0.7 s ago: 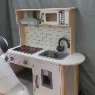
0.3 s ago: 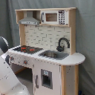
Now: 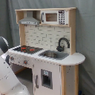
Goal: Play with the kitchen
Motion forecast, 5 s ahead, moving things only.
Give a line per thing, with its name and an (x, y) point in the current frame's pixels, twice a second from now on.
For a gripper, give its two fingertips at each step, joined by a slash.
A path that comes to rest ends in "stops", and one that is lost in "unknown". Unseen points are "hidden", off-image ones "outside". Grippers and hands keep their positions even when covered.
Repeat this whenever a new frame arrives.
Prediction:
robot gripper: (12, 70)/(9, 72) (12, 70)/(10, 72) (13, 69)/(11, 71) (15, 67)/(13, 69) (16, 65)/(14, 67) (15, 62)/(13, 65) (13, 60)/(12, 63) (10, 56)/(9, 60) (7, 54)/(7, 58) (5, 52)/(6, 57) outside

